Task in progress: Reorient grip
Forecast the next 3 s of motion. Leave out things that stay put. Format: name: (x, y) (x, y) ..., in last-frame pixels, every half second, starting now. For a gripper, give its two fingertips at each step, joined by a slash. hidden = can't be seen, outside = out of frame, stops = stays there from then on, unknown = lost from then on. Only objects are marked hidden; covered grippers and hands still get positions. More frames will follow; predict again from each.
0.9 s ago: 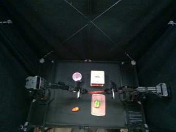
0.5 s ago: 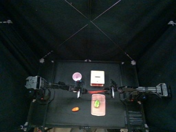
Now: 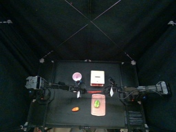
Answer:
robot's right gripper: (102, 93)/(103, 89) (106, 90)/(108, 87) (106, 93)/(108, 89) (103, 94)/(104, 89) (103, 97)/(103, 92) stops

